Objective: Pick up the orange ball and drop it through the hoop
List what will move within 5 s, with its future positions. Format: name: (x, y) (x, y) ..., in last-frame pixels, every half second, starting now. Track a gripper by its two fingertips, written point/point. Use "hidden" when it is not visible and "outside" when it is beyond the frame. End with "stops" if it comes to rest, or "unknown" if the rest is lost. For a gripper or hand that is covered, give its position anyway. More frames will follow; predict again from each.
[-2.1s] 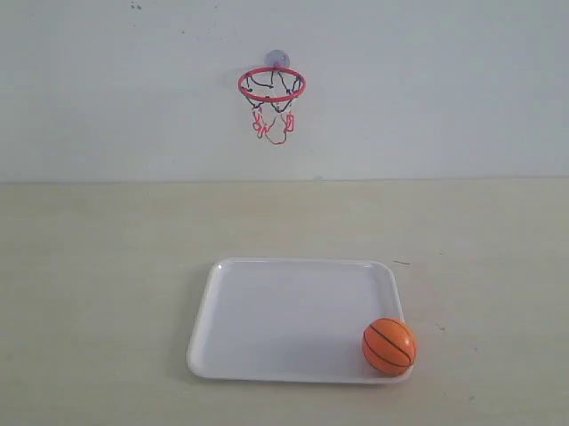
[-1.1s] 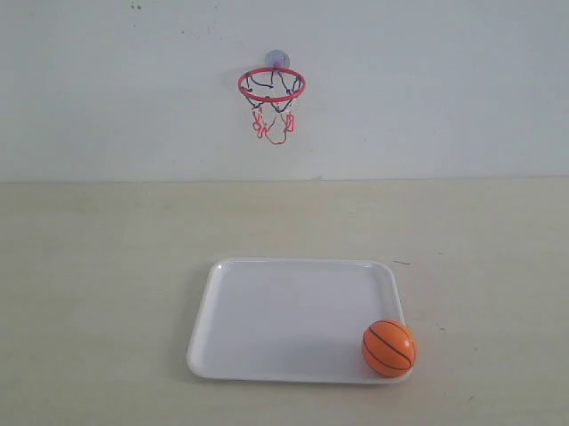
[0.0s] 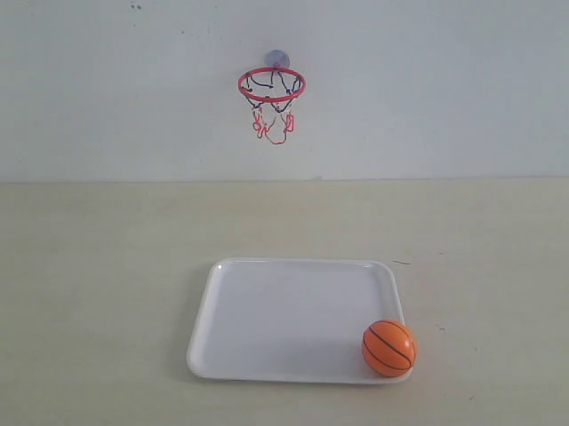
small orange basketball: (389, 348) (389, 348) (389, 348) (389, 348) (389, 348) (389, 348) (389, 348) (387, 349) (400, 332) (393, 240) (361, 199)
robot's right gripper: outside outside outside (424, 274)/(424, 273) (373, 331)/(417, 306) (349, 330)/(409, 310) (364, 353)/(423, 328) (360, 357)/(412, 334) (377, 344)/(418, 324) (378, 245)/(417, 218) (345, 195)/(383, 171)

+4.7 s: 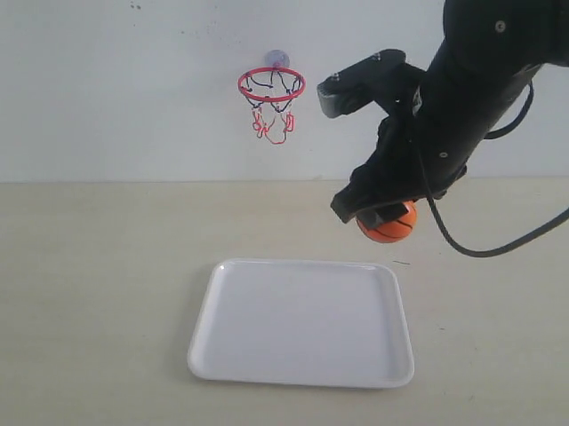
small orange basketball: (387, 214) (338, 186) (314, 146) (403, 118) (352, 77) (280, 42) (287, 43) (283, 55) (275, 57) (265, 108) (235, 167)
robot's right gripper: (363, 222)/(402, 197) (323, 196)/(361, 173) (294, 149)/(335, 134) (407, 115)/(450, 115) (295, 53)/(325, 61) (267, 31)/(294, 40) (273, 37)/(302, 42) (271, 60)/(298, 64) (268, 47)/(296, 50) (260, 40)/(309, 45) (295, 30)/(335, 30)

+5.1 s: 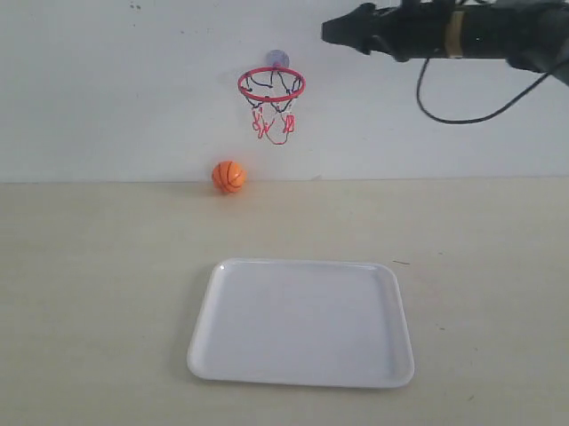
small orange basketball: (229, 177) (195, 184) (159, 185) (137, 180) (136, 178) (139, 180) (140, 180) stops
robot's right gripper: (323, 32)/(356, 38) outside/(441, 16) outside (519, 17)/(519, 17) (507, 71)/(507, 71) (509, 68)/(509, 68) outside outside outside (566, 132)/(566, 132) outside

